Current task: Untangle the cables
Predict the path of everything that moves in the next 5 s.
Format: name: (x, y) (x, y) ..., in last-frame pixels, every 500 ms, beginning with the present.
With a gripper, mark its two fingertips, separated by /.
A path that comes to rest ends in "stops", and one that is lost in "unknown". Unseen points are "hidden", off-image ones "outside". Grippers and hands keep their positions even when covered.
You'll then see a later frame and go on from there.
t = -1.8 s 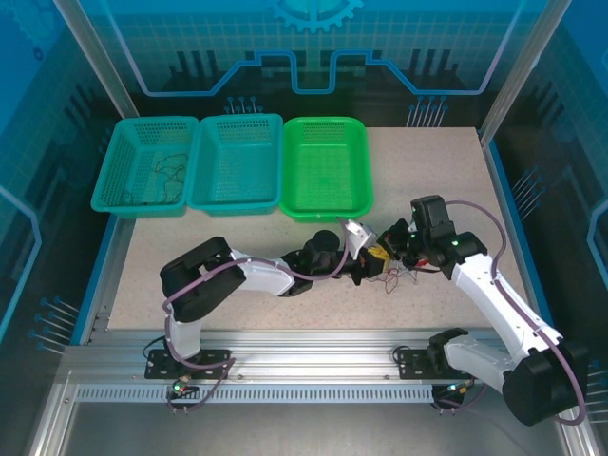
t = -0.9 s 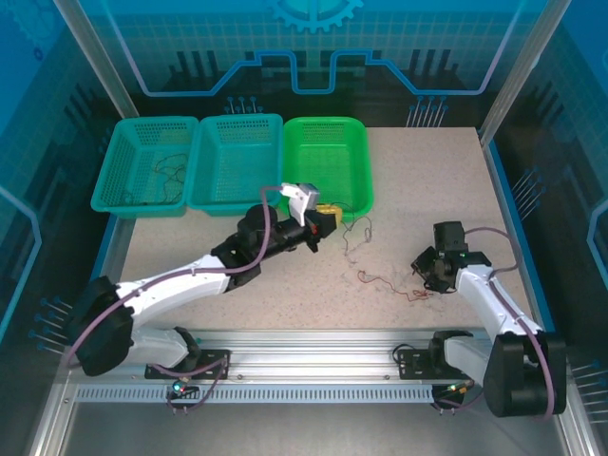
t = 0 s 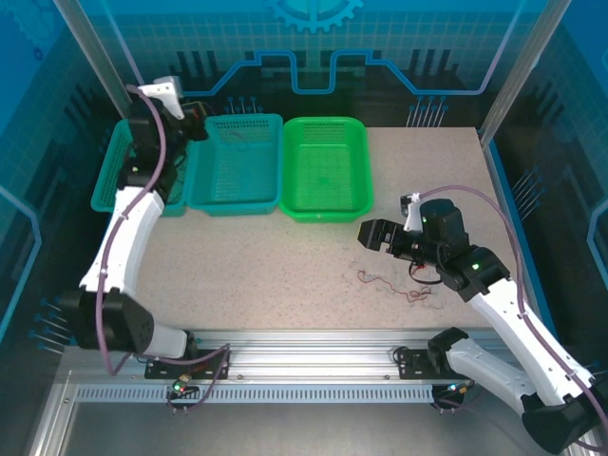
thin black cable: (223, 131) (150, 171) hidden hidden (145, 181) stops
thin red cable: (397, 288) (397, 288) (397, 288) (394, 288) (373, 282) (347, 267) (335, 276) (336, 284) (363, 282) (379, 275) (379, 274)
white cable: (423, 296) (423, 296) (423, 296) (418, 292) (391, 271) (350, 245) (334, 250) (329, 243) (326, 233) (309, 227) (298, 215)
white cable: hidden hidden hidden hidden hidden (348, 253) (332, 265) (329, 266) (332, 263) (320, 264) (312, 264)
white cable: hidden hidden hidden hidden hidden (350, 256) (333, 273) stops
robot's left gripper: (196, 106)/(197, 106) (128, 137)/(129, 136) (141, 142)/(151, 133) (254, 189)/(265, 188) (305, 260)/(317, 262) (302, 245)/(317, 256) (321, 236)/(330, 256) (322, 246)/(322, 247) (306, 227)/(306, 228) (281, 207)/(281, 207) (279, 203)/(279, 204)
robot's right gripper: (360, 230)/(384, 237) (365, 230)/(390, 236) (382, 232)/(410, 244) (410, 267)/(437, 286) (396, 282)/(400, 284) (363, 252)/(364, 252) (334, 255)/(335, 255) (331, 251)/(334, 249) (400, 263)/(409, 267) (418, 269)/(429, 279) (355, 268)/(373, 270)

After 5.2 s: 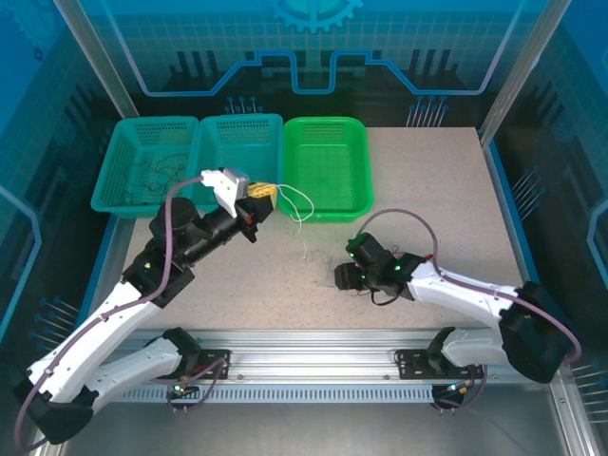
white cable: (297, 209) (290, 204) (265, 185) (266, 184) (264, 181) (183, 139) (200, 121) (224, 147) (237, 172) (240, 181) (243, 189)
white cable: (312, 263) (290, 258) (276, 258) (272, 248) (278, 245) (294, 243) (304, 235) (325, 234) (336, 236) (327, 238) (321, 240)
robot's left gripper: (275, 188)/(275, 188) (271, 179)/(271, 179) (241, 155)/(242, 155) (247, 157)/(248, 157) (242, 155)/(243, 155) (123, 93)/(124, 93) (163, 82)/(164, 82) (202, 115)/(203, 115) (211, 132)/(225, 127) (268, 173)/(278, 195) (316, 234)/(315, 260)
robot's right gripper: (340, 276)/(359, 274) (305, 265)/(314, 262) (314, 270)/(324, 264) (291, 271)/(302, 255) (274, 258)/(275, 256) (297, 260)/(298, 260) (298, 244)/(299, 244) (329, 244)/(329, 243) (335, 248)/(335, 248) (335, 249)/(335, 248) (324, 258)/(324, 257)

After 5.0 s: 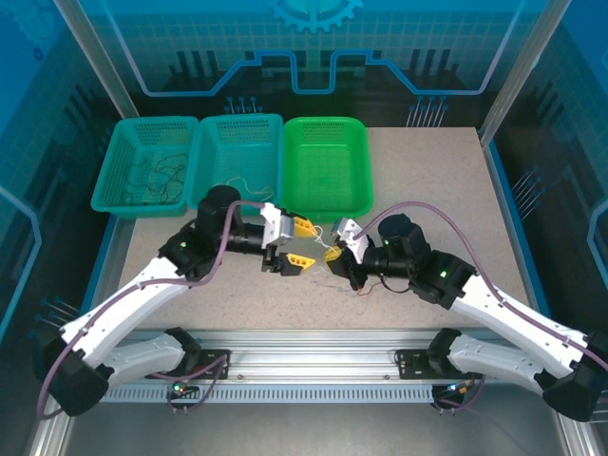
thin red cable: (379, 274) (379, 274) (379, 274) (379, 274) (379, 274) (379, 274) (377, 273) (365, 271) (354, 268) (348, 264) (350, 256)
white cable: (321, 240) (318, 234) (293, 194) (244, 157) (249, 180) stops
white cable: (334, 276) (334, 276) (334, 276) (334, 276) (334, 276) (334, 276) (335, 274) (337, 263) (339, 252) (333, 238) (315, 222)
robot's left gripper: (317, 235)/(315, 261) (326, 237)/(326, 238) (290, 174)/(291, 175) (227, 137)/(235, 138) (239, 140)/(250, 138) (300, 260)/(311, 253) (315, 286)/(328, 275) (327, 273)/(327, 272) (337, 236)/(337, 236) (334, 225)/(335, 225) (327, 213)/(327, 213)
robot's right gripper: (324, 259)/(324, 258) (320, 262)/(323, 255) (334, 264)/(357, 234) (350, 259)/(380, 238) (354, 249)/(386, 238) (364, 240)/(396, 237) (369, 240)/(402, 239) (370, 246)/(401, 244) (358, 272)/(382, 276) (345, 261)/(370, 258) (333, 256)/(336, 254)

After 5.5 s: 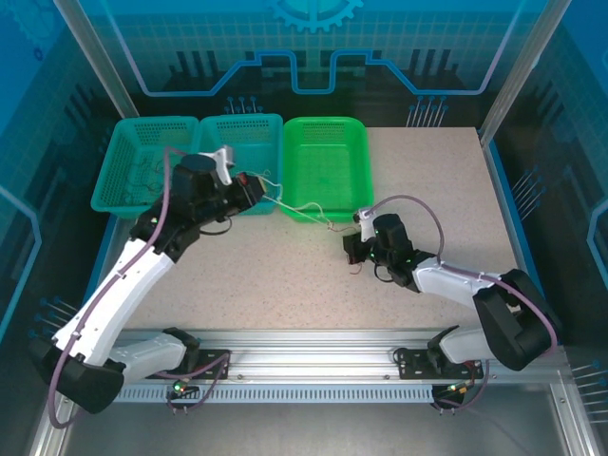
thin red cable: (352, 249) (372, 255) (376, 258) (375, 252) (363, 253) (334, 266) (334, 262) (327, 237) (320, 211) (329, 160) (330, 175)
white cable: (296, 205) (252, 163) (216, 133) (231, 154) (236, 165) stops
robot's left gripper: (261, 184)/(262, 184) (208, 127)/(208, 126) (197, 93)/(197, 92) (210, 121)/(220, 113) (282, 157)/(299, 176) (318, 220)/(324, 250) (324, 241)/(324, 241) (322, 217)/(322, 218) (317, 178)/(317, 179) (323, 131)/(329, 134) (307, 159)/(321, 165)
robot's right gripper: (346, 239)/(346, 239) (365, 251)/(366, 251) (369, 253)/(370, 253) (374, 247)/(375, 247) (356, 246)/(357, 246) (327, 261)/(328, 260) (325, 257)/(326, 255) (328, 257)/(331, 254) (333, 256)/(351, 238) (364, 247)/(393, 241) (384, 240)/(414, 245)

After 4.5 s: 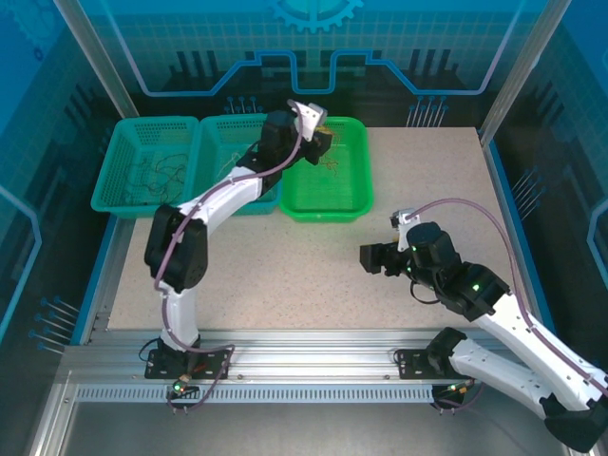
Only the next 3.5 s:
thin red cable: (329, 160) (330, 175) stops
small red cable bundle: hidden hidden hidden (425, 271) (400, 225) (338, 179) (308, 185) (304, 183)
robot's left gripper: (323, 131)/(329, 135) (307, 159)/(321, 165) (331, 197)/(342, 220) (321, 254)/(323, 298) (301, 267)/(303, 311) (276, 240)/(297, 276) (241, 238)/(274, 255) (189, 239)/(225, 239)
robot's right gripper: (364, 247)/(393, 242) (385, 240)/(414, 245) (414, 250)/(437, 269) (416, 264)/(427, 274) (416, 246)/(417, 247) (333, 179)/(335, 179) (315, 172)/(332, 170) (391, 211)/(422, 207)

